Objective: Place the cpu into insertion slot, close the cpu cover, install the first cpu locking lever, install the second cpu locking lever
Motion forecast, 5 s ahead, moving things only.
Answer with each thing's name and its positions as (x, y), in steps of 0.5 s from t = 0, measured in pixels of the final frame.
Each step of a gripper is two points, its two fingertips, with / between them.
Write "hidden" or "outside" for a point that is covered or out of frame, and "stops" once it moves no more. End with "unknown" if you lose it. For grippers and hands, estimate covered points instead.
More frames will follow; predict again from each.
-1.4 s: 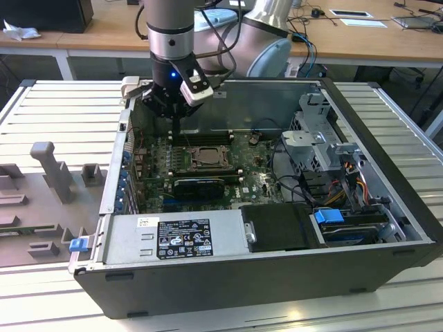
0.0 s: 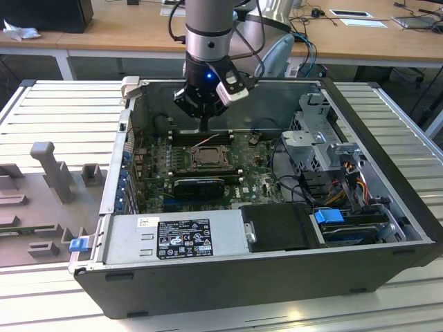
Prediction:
gripper: (204, 129)/(204, 129) (207, 137)/(207, 137) (209, 138)/(209, 138) (210, 139)/(210, 139) (211, 140)/(211, 140) (214, 141)/(214, 141) (215, 143)/(214, 143) stops

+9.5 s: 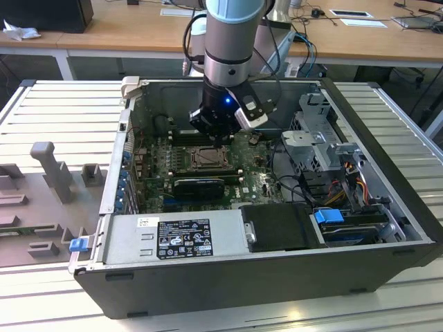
gripper: (218, 147)/(217, 147) (218, 143)/(218, 143) (219, 150)/(219, 150) (219, 153)/(219, 153) (219, 158)/(219, 158) (215, 161)/(215, 161) (207, 162)/(207, 163) (202, 166)/(201, 166) (199, 169)/(199, 169) (198, 170)/(197, 170) (195, 170)/(195, 170)

